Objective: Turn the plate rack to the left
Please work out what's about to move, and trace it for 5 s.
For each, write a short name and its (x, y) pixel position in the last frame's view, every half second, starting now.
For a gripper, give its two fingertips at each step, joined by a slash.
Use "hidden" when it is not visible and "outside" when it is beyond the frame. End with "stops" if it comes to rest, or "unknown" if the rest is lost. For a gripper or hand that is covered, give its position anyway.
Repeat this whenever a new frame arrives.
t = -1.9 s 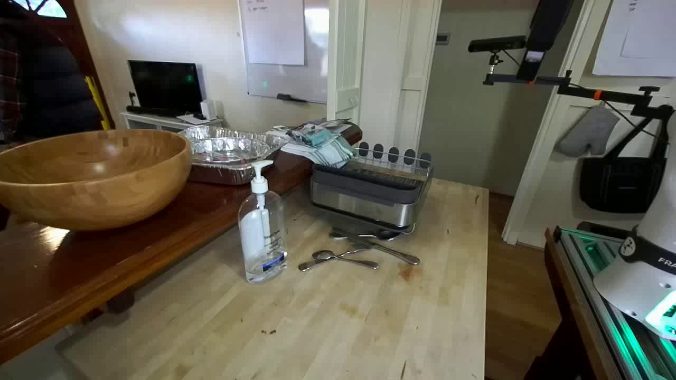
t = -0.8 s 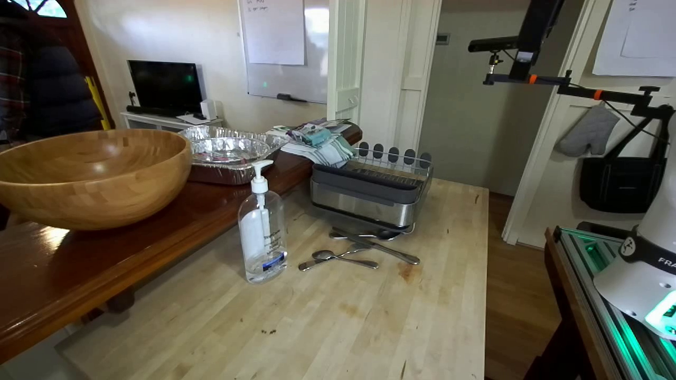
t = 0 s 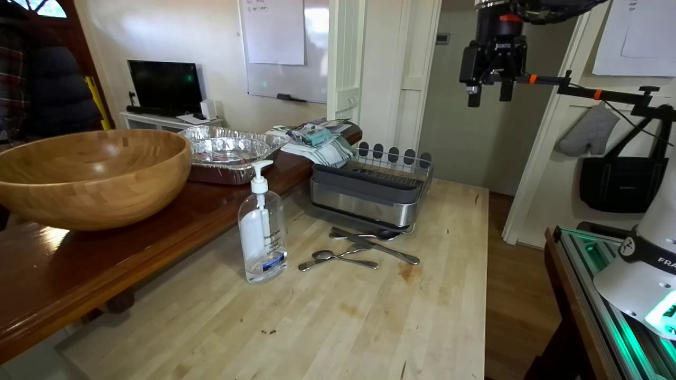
gripper: (503, 102)/(475, 108) (483, 126)/(452, 126) (458, 140)/(429, 136) (458, 153)/(428, 150) (455, 155)/(425, 151) (440, 164)/(412, 158) (437, 179)/(409, 172) (438, 184)/(411, 177) (429, 192)/(415, 189) (429, 190)/(420, 189) (433, 186)/(424, 186)

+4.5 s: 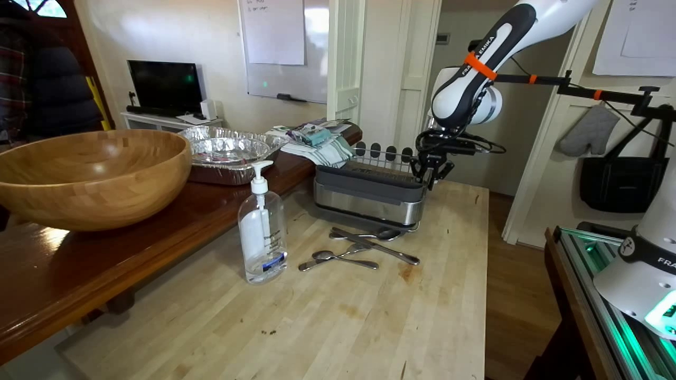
grey metal plate rack: (373, 188) (378, 188) (383, 189) (387, 190) (397, 191) (408, 193) (414, 194) stops
gripper: (429, 189)/(420, 188) (433, 186)/(424, 186) (434, 185)/(427, 186) (437, 185)/(430, 186) (444, 185)/(438, 188) (449, 184)/(445, 187) (453, 181)/(450, 185) (457, 168)/(447, 177) (471, 164)/(452, 172) (471, 176)/(445, 177) (463, 184)/(438, 184)

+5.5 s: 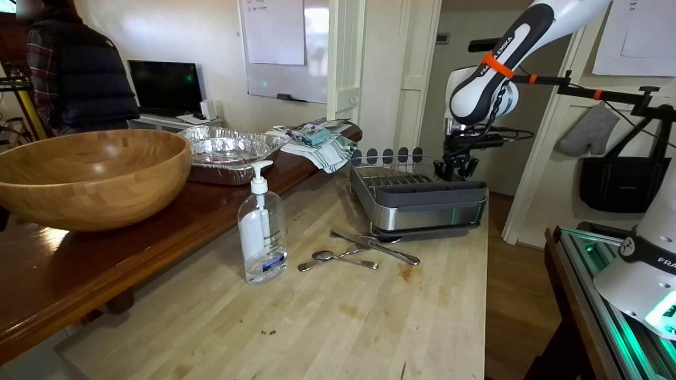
grey metal plate rack: (414, 194) (407, 192) (405, 191) (406, 189) (408, 187) (408, 185) (407, 184) (404, 184) (403, 187) stops
gripper: (459, 189)/(448, 190) (450, 184)/(447, 185) (443, 181)/(441, 182) (441, 175)/(439, 176) (439, 170)/(437, 172) (437, 165)/(435, 166) (434, 162)/(433, 164) (430, 162)/(429, 164) (429, 166)/(427, 168) (431, 168)/(425, 177) (435, 160)/(424, 170)

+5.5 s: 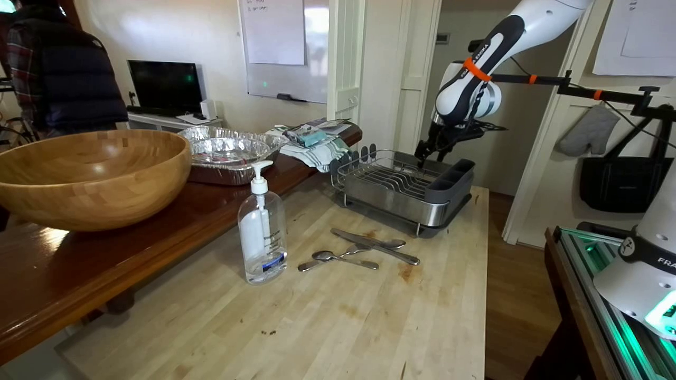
gripper: (438, 163)/(421, 168) (439, 168)/(418, 167) (435, 169)/(426, 169) (432, 168)/(429, 169) (430, 168)/(429, 169) (428, 166)/(427, 167) (427, 163)/(427, 164) (431, 164)/(430, 165) (434, 167)/(434, 168) (435, 165)/(434, 167) (440, 146)/(435, 154)

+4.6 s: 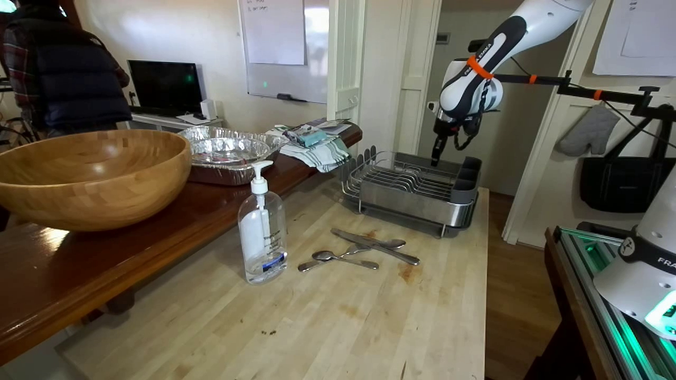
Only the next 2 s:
gripper: (436, 162)/(435, 165) (441, 142)/(436, 151) (448, 133)/(436, 138) (457, 126)/(439, 130) (459, 116)/(442, 124)

